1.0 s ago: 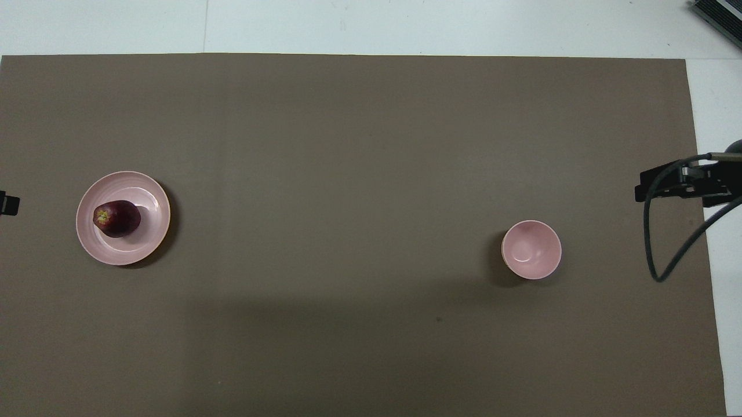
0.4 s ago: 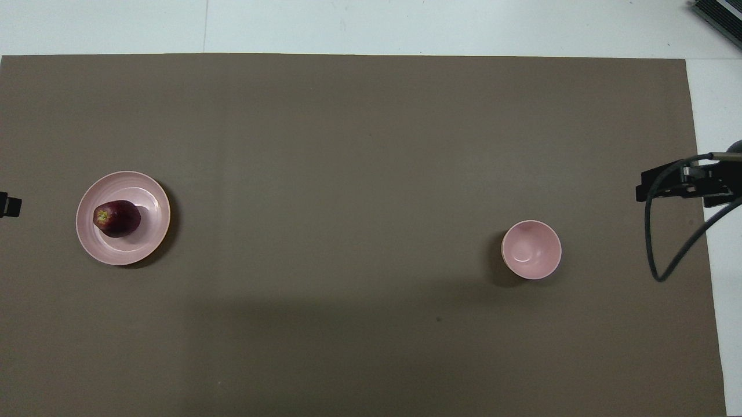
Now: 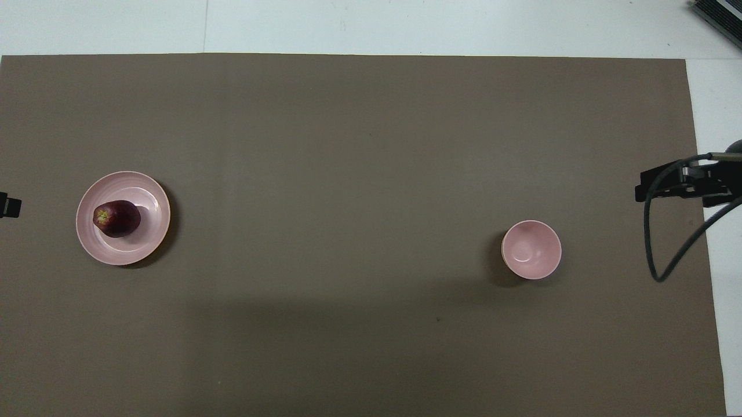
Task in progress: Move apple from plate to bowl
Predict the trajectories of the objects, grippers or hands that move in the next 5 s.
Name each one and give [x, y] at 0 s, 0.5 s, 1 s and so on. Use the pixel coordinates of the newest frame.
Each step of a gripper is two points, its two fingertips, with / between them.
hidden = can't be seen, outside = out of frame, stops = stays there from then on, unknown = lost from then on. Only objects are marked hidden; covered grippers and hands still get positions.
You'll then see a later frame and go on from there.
dark red apple: [117, 218] [117, 218] [117, 218] [117, 218] [117, 218] [117, 218] [120, 216] [127, 208] [199, 201] [298, 185] [348, 179]
robot's left gripper: [11, 207]/outside [20, 207]/outside [58, 208]/outside [98, 215]/[46, 212] [127, 219]/[81, 217] [133, 218]/[98, 217] [129, 212]/[99, 211] [156, 199]/[127, 198] [272, 190]/[247, 193] [341, 171]/[317, 180] [363, 177]/[339, 185]
robot's right gripper: [704, 199]/[640, 194] [704, 199]/[640, 194] [704, 199]/[640, 194] [704, 199]/[640, 194] [704, 199]/[640, 194] [704, 199]/[640, 194] [703, 200]/[639, 195] [638, 206]/[581, 200] [523, 214]/[481, 185] [430, 204]/[409, 157] [395, 198]/[376, 148]

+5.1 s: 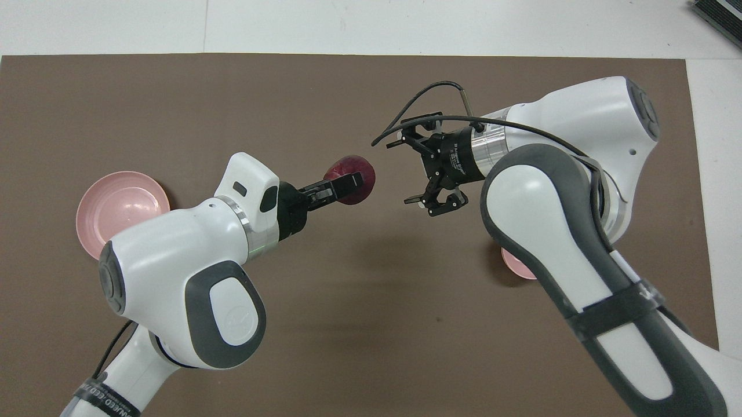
dark red apple: [350, 180] [355, 181] [352, 178] [355, 174] [359, 168] [401, 158] [482, 189] [537, 245] [530, 254] [527, 249] [527, 248]
robot's left gripper: [364, 177]/[340, 185] [363, 175]/[339, 184] [361, 174]/[337, 183] [361, 171]/[337, 181] [333, 161]/[297, 176] [246, 169]/[202, 172] [188, 164]/[132, 161] [146, 162]/[85, 161] [106, 183]/[40, 181] [95, 197]/[28, 195] [78, 203]/[12, 191]
robot's right gripper: [387, 200]/[366, 151] [372, 197]/[350, 153] [368, 192]/[348, 157] [368, 188]/[349, 155] [379, 178]/[362, 145] [452, 165]/[430, 137] [526, 187]/[497, 172] [562, 251]/[532, 240] [547, 243]/[517, 233] [578, 213]/[534, 205] [636, 181]/[587, 179]

